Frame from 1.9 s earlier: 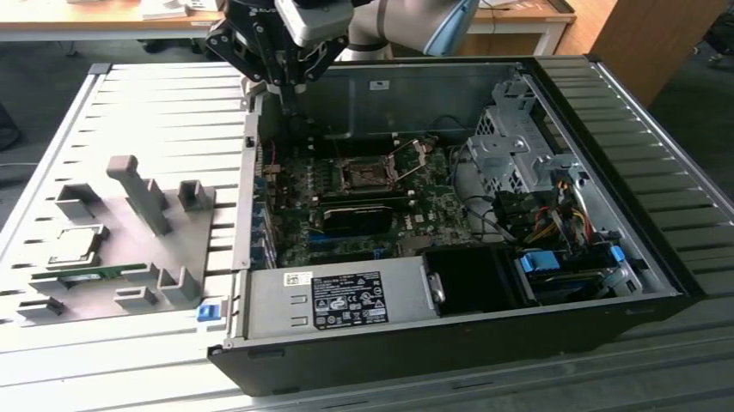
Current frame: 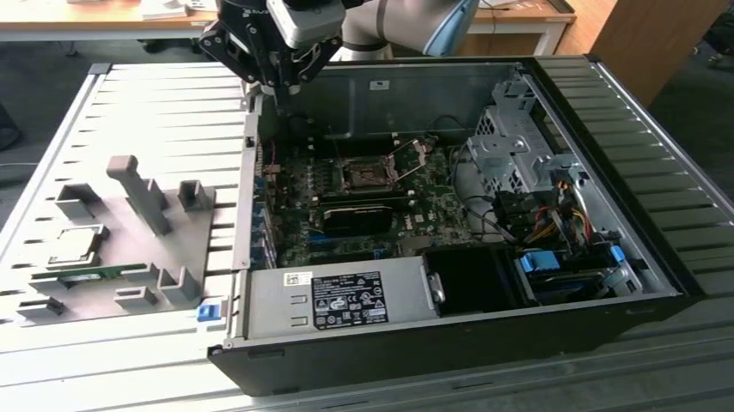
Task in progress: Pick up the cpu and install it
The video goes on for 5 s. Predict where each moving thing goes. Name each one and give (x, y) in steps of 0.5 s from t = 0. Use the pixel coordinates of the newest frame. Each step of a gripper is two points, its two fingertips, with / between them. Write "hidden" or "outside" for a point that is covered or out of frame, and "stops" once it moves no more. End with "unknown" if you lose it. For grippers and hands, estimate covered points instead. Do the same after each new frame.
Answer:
gripper: (288, 126)/(288, 126) (287, 126)/(286, 126) (285, 127)/(284, 127) (280, 127)/(279, 127) (277, 128)/(277, 128) (275, 128)/(274, 128) (272, 129)/(272, 129) (270, 129)/(269, 129) (266, 130)/(266, 130) stops

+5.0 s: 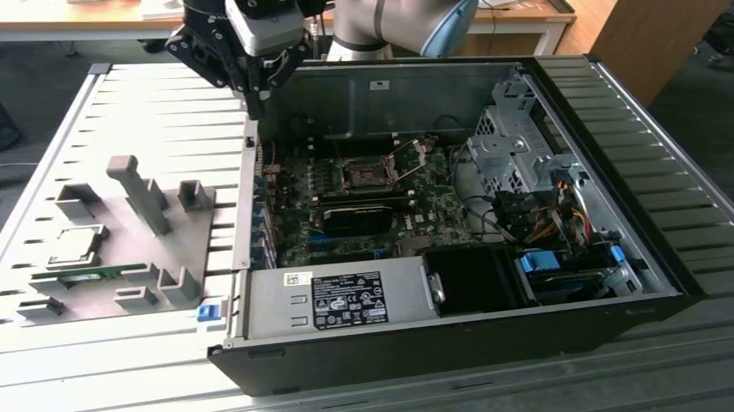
gripper: (261, 131)/(260, 131) (259, 132)/(258, 132) (256, 132)/(256, 132) (254, 132)/(253, 132) (251, 133)/(250, 133) (248, 133)/(247, 133) (245, 134)/(244, 134) (242, 134)/(242, 134) (240, 135)/(240, 135) stops

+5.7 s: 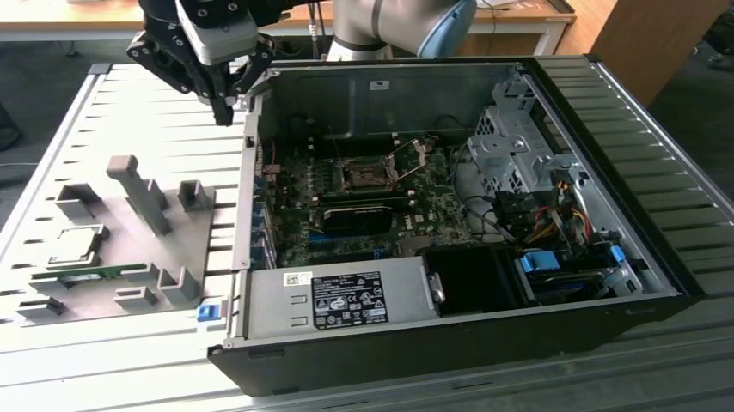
gripper: (229, 137)/(229, 137) (225, 138)/(225, 138) (220, 138)/(220, 138) (216, 139)/(215, 139) (210, 140)/(210, 140) (205, 141)/(204, 141) (200, 141)/(199, 141) (195, 142)/(195, 142) (190, 143)/(189, 143) (184, 143)/(183, 143) (179, 144)/(178, 144)

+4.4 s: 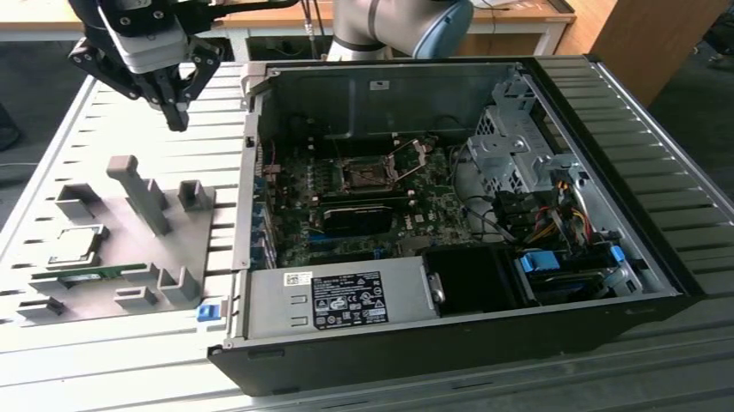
gripper: (185, 143)/(184, 143) (180, 144)/(179, 144) (174, 145)/(174, 145) (169, 146)/(169, 146) (165, 146)/(165, 146) (162, 147)/(161, 147) (159, 148)/(158, 148) (155, 149)/(154, 149) (151, 149)/(151, 149) stops

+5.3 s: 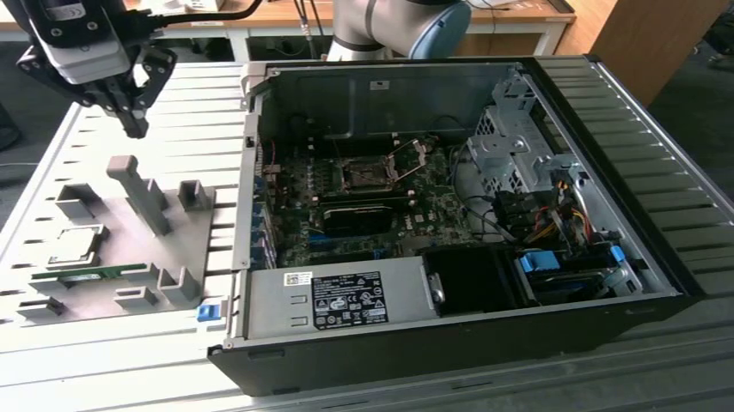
gripper: (144, 151)/(144, 151) (141, 151)/(140, 151) (135, 152)/(134, 152) (124, 152)/(123, 152) (105, 153)/(104, 153) (83, 155)/(83, 155) (62, 158)/(62, 158) (41, 161)/(41, 161) (27, 164)/(26, 164) (20, 167)/(20, 167) (23, 172)/(23, 172)

